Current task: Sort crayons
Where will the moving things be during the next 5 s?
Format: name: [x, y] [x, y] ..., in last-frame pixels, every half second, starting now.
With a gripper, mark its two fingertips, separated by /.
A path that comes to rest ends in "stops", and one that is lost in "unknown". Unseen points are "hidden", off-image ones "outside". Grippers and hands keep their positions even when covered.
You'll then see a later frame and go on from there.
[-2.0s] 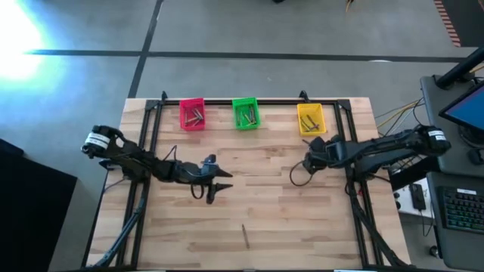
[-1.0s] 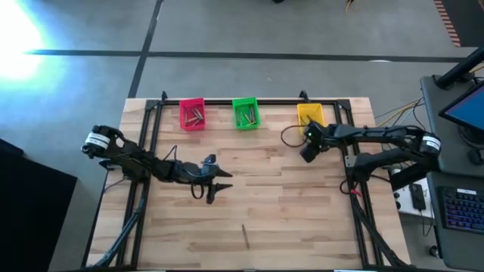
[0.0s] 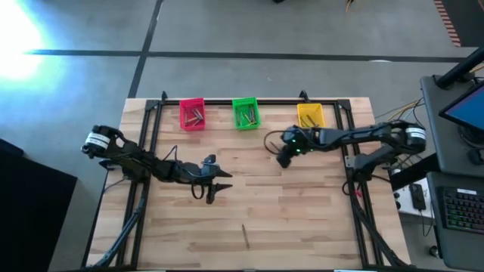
green crayon: [277, 149] [247, 121] hidden [239, 118] stops
robot's left gripper: [233, 177]/[233, 185] [232, 179]/[232, 187] [231, 180]/[231, 188] [230, 184]/[230, 191] [231, 184]/[231, 190] [231, 184]/[231, 190] [231, 184]/[231, 190] [231, 184]/[231, 190] [231, 184]/[231, 190] [232, 193]/[230, 201] [250, 223]/[246, 231]
robot's right gripper: [281, 152]/[282, 152] [249, 126]/[249, 125] [246, 117]/[252, 112] [248, 128]/[253, 120] [259, 115]/[262, 108] [265, 112]/[267, 106] [266, 117]/[266, 116] [272, 123]/[275, 112] [273, 128]/[274, 122] [281, 146]/[281, 145] [288, 176]/[289, 175]

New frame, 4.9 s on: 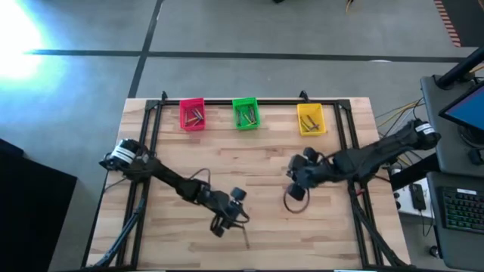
red crayon: [245, 236] [245, 236] [245, 236] [245, 236] [245, 234] [239, 224] [227, 188] hidden [202, 151] stops
robot's left gripper: [248, 219]/[244, 227] [248, 232]/[243, 237] [250, 238]/[245, 242] [249, 238]/[244, 242] [247, 238]/[243, 241] [241, 236]/[241, 236] [231, 197]/[231, 197] [204, 131]/[204, 131] [188, 113]/[195, 116] [206, 123]/[211, 129] [209, 140]/[212, 147]
robot's right gripper: [287, 173]/[287, 172] [290, 184]/[290, 182] [282, 169]/[283, 159] [283, 166]/[284, 160] [292, 165]/[293, 162] [292, 185]/[293, 181] [286, 198]/[287, 196] [278, 199]/[279, 197] [273, 204]/[273, 201] stops

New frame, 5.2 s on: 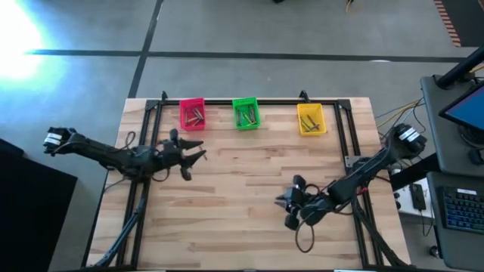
robot's left gripper: [204, 142]/[207, 149] [189, 137]/[190, 144] [192, 140]/[194, 146] [187, 137]/[189, 143] [185, 143]/[186, 148] [189, 144]/[190, 148] [195, 150]/[197, 157] [199, 147]/[200, 152] [202, 149]/[202, 153] [203, 149]/[202, 152] [211, 142]/[209, 145]
robot's right gripper: [275, 203]/[275, 200] [296, 166]/[298, 163] [297, 158]/[297, 156] [292, 151]/[292, 148] [300, 153]/[301, 150] [310, 146]/[309, 143] [296, 156]/[296, 154] [299, 162]/[300, 160] [300, 166]/[301, 164] [306, 169]/[307, 166] [307, 169]/[308, 166]

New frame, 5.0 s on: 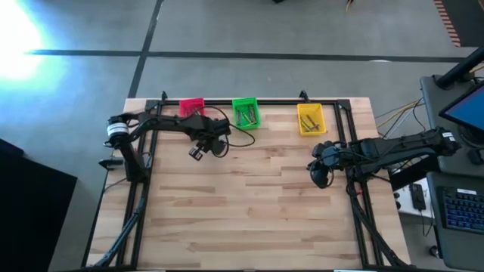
red crayon: hidden hidden [230, 141] [235, 141] hidden hidden hidden hidden [240, 144] hidden hidden
robot's left gripper: [211, 142]/[209, 145] [215, 139]/[213, 142] [225, 132]/[225, 136] [234, 136]/[232, 143] [237, 133]/[233, 138] [238, 136]/[233, 140] [240, 141]/[238, 142] [240, 153]/[240, 153] [232, 138]/[232, 138] [208, 113]/[208, 113] [195, 105]/[196, 107]
robot's right gripper: [307, 169]/[308, 166] [307, 169]/[308, 166] [308, 169]/[309, 167] [310, 170]/[310, 168] [308, 170]/[309, 168] [308, 170]/[309, 168] [308, 170]/[309, 168] [304, 170]/[305, 168] [298, 178]/[298, 176] stops

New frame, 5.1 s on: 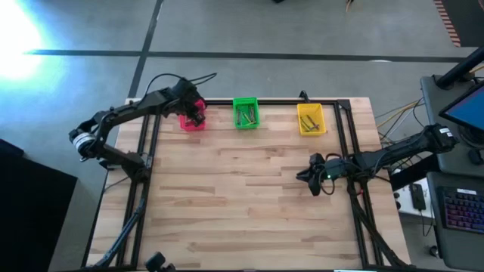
robot's left gripper: [193, 107]/[196, 109] [211, 135]/[212, 138] [210, 158]/[210, 162] [202, 151]/[201, 161] [202, 155]/[202, 157] [189, 140]/[189, 143] [190, 146]/[190, 148] [188, 147]/[188, 149] [189, 147]/[189, 149] [191, 150]/[191, 152] [192, 150]/[193, 152]
robot's right gripper: [297, 177]/[297, 176] [291, 175]/[291, 173] [274, 175]/[274, 172] [275, 168]/[276, 159] [283, 159]/[283, 157] [302, 150]/[303, 147] [306, 152]/[307, 151] [308, 159]/[308, 159] stops

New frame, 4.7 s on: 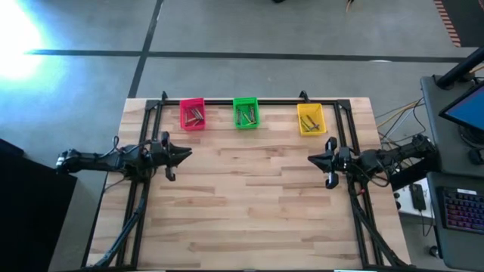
robot's left gripper: [192, 150]/[192, 152] [193, 151]/[193, 153] [193, 151]/[193, 153] [193, 150]/[194, 153] [186, 142]/[186, 145] [187, 158]/[187, 161] stops

